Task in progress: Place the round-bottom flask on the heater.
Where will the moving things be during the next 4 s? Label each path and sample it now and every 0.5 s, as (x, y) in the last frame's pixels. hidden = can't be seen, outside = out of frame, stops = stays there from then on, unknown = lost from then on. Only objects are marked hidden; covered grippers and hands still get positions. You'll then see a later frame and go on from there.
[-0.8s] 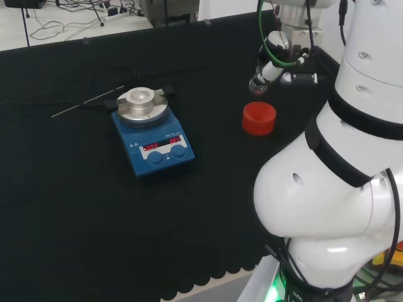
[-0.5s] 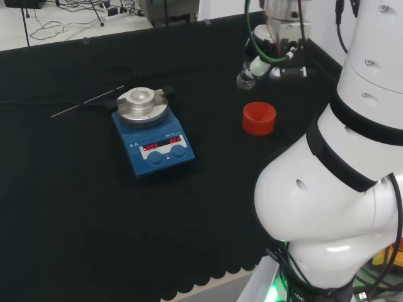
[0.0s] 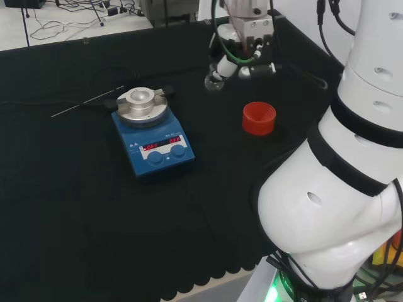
round-bottom glass flask with white neck: (219, 75) (201, 68) (176, 69) (162, 70) (155, 74) (147, 77) (143, 80) stops
robot's hand: (215, 72) (197, 65) (172, 65) (157, 67) (145, 69) (140, 73) (138, 77) stops

